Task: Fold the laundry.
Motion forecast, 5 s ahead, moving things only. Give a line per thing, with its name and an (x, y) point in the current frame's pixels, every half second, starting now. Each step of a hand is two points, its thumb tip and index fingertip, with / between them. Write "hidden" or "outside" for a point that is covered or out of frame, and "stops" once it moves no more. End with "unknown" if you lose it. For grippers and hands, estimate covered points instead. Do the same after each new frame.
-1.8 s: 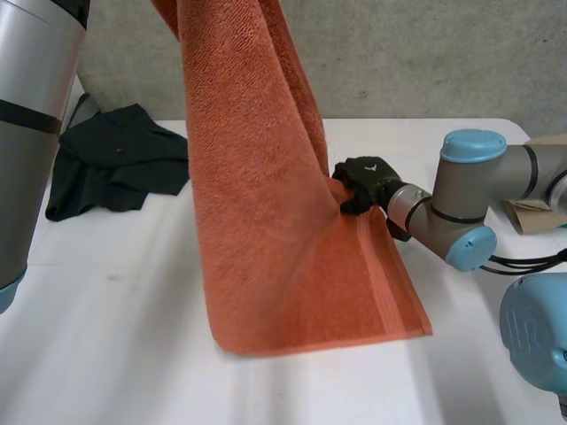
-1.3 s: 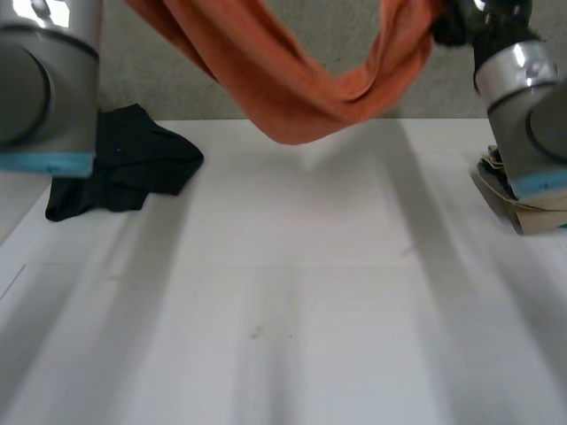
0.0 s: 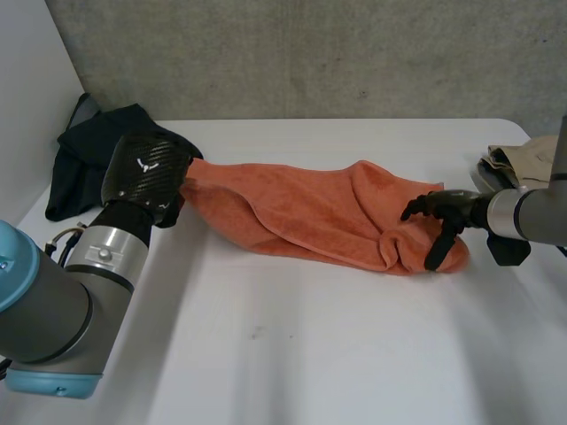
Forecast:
orange towel: (326, 217) (327, 219) (329, 243) (331, 272) (330, 224) (320, 206) (315, 232) (328, 257) (309, 106) (309, 158) (326, 263)
left robot hand: (180, 197)/(193, 165) (162, 192)/(174, 161) (139, 247)/(153, 216) (125, 305)/(142, 274) (145, 183)/(158, 150) (137, 185)/(149, 151) (138, 240)/(151, 209) (157, 227)/(169, 199) (113, 95)/(120, 63) (118, 175)/(128, 143) (144, 253)/(157, 224)
right robot hand: (431, 265)/(404, 217) (450, 276)/(419, 228) (493, 293)/(467, 256) (533, 296)/(515, 275) (502, 192)/(486, 162) (497, 197)/(481, 167) (495, 251)/(476, 223) (497, 224)/(480, 197) (522, 108)/(513, 72) (515, 183)/(501, 152) (511, 257)/(491, 233)

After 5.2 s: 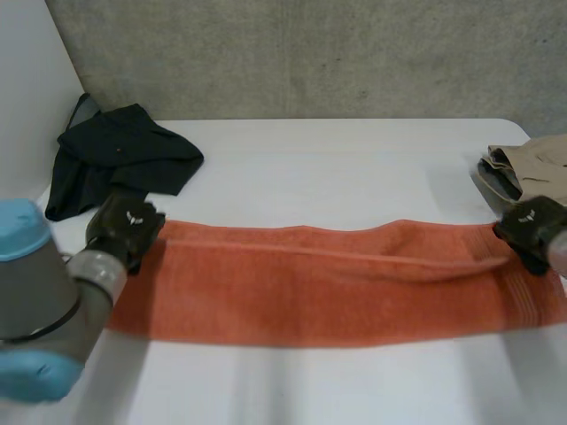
orange towel: (333, 283) (335, 266) (356, 272) (399, 280) (335, 279) (317, 281) (313, 285) (308, 289) (303, 293) (297, 291) (290, 288)
left robot hand: (151, 246)/(164, 219) (169, 225)/(183, 185) (174, 241)/(193, 177) (171, 252)/(191, 176) (165, 245)/(185, 166) (227, 259)/(251, 174) (251, 275)/(273, 191) (262, 291)/(279, 210) (272, 306)/(285, 228) (276, 287)/(300, 199) (280, 267)/(314, 170)
right robot hand: (516, 253)/(496, 229) (505, 241)/(484, 197) (516, 258)/(486, 186) outside (221, 283)/(206, 261) (356, 312)/(331, 258) (381, 308)/(355, 243) (370, 294)/(345, 227) (359, 281)/(336, 210) (344, 300)/(317, 231) (329, 319)/(298, 251)

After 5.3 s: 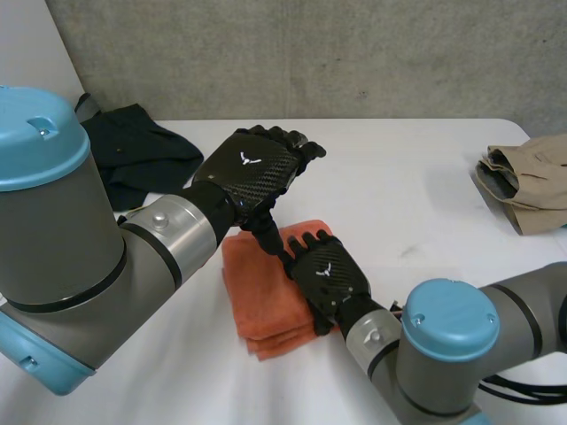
orange towel: (286, 287) (385, 185) (485, 83) (536, 100) (545, 157) stops
left robot hand: (283, 255)/(322, 152) (282, 251)/(324, 148) (282, 246)/(325, 143) (283, 248)/(327, 146) (274, 231)/(311, 128) (184, 182)/(205, 103) (84, 170)/(98, 131) (104, 189)/(116, 157) (116, 155)/(125, 129) (118, 153)/(128, 123) (110, 182)/(122, 152)
right robot hand: (321, 330)/(287, 264) (421, 214)/(402, 156) (522, 98)/(517, 48) outside outside outside (407, 243)/(375, 161) (420, 259)/(390, 181) (422, 260)/(393, 182) (425, 259)/(397, 182) (429, 260)/(402, 182)

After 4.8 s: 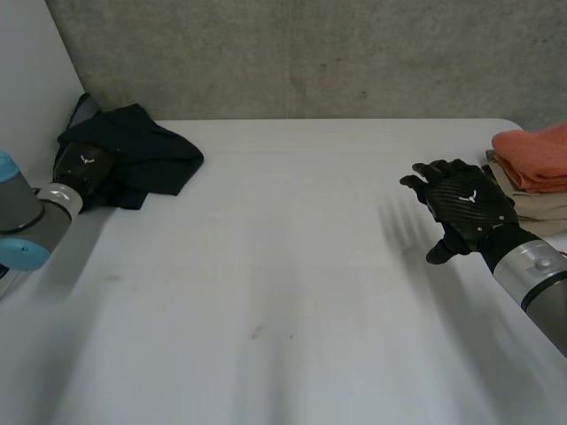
dark green shorts: (121, 158) (126, 154) (228, 203) (266, 238) (255, 237) (254, 237) (256, 238) (254, 236) (258, 220) (291, 239) (297, 279)
left robot hand: (108, 189)/(120, 157) (113, 170)/(123, 145) (309, 234)/(327, 202) (281, 264)/(298, 211) (178, 260)/(192, 214) (161, 269)/(178, 238) (159, 266)/(175, 237) (151, 239)/(165, 209) (218, 166)/(232, 128) (332, 214)/(353, 153) (234, 279)/(261, 199)
right robot hand: (430, 259)/(402, 181) (429, 261)/(401, 184) (458, 244)/(436, 167) (464, 243)/(445, 166) (461, 250)/(440, 172) (459, 254)/(439, 177) (457, 258)/(437, 182) (457, 260)/(436, 185) (461, 260)/(441, 184) (459, 277)/(432, 200) (431, 315)/(396, 243)

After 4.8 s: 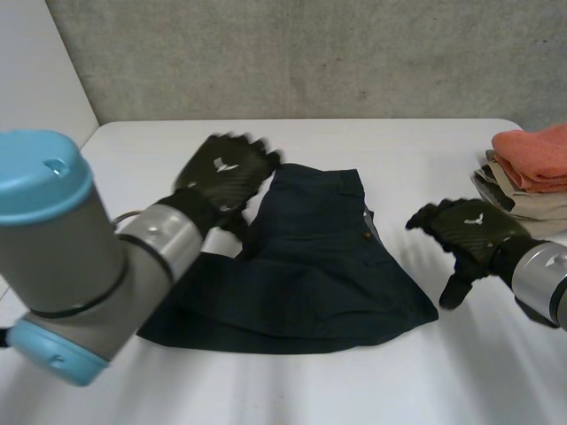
dark green shorts: (297, 279) (297, 279) (279, 215) (255, 173) (222, 163) (207, 171) (260, 251) (274, 226) (287, 227) (301, 267) (298, 271)
left robot hand: (251, 248)/(277, 158) (208, 326)/(237, 260) (181, 191)/(201, 142) (172, 103)/(187, 64) (192, 84)/(206, 45) (224, 83)/(241, 45) (306, 159)/(336, 115) (264, 129)/(289, 83) (243, 126)/(263, 84) (251, 165)/(268, 135) (242, 171)/(260, 138)
right robot hand: (446, 304)/(408, 226) (410, 331)/(377, 269) (424, 229)/(400, 181) (426, 161)/(407, 115) (409, 143)/(389, 82) (387, 148)/(365, 75) (344, 239)/(317, 173) (371, 195)/(348, 152) (389, 201)/(365, 162) (392, 282)/(360, 217) (404, 229)/(368, 174)

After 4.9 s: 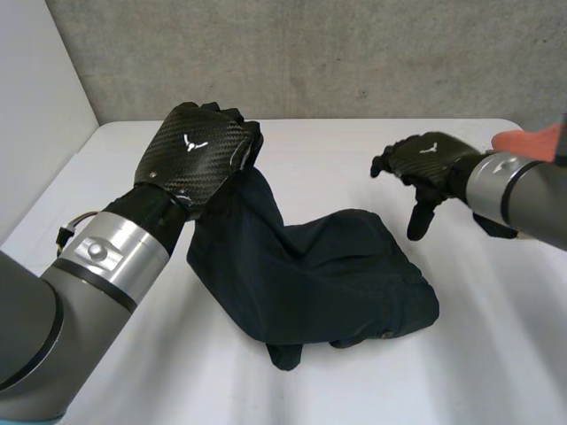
dark green shorts: (299, 273) (295, 266) (315, 44) (321, 163) (322, 223) (320, 242) (321, 237) (333, 149) (335, 165) (333, 207) (330, 250)
left robot hand: (241, 173)/(259, 140) (245, 162)/(263, 129) (146, 0)/(159, 0) (197, 176)/(211, 151) (209, 267)/(224, 232) (194, 300)/(211, 267) (214, 215)/(227, 183) (213, 123)/(228, 83) (215, 156)/(230, 116) (220, 212)/(235, 174) (225, 268)/(239, 233)
right robot hand: (414, 236)/(374, 173) (365, 204)/(345, 180) (452, 11)/(439, 0) (413, 193)/(397, 169) (406, 272)/(389, 243) (421, 281)/(403, 255) (435, 210)/(420, 181) (445, 115)/(426, 85) (444, 149)/(424, 119) (440, 212)/(419, 181) (436, 274)/(414, 243)

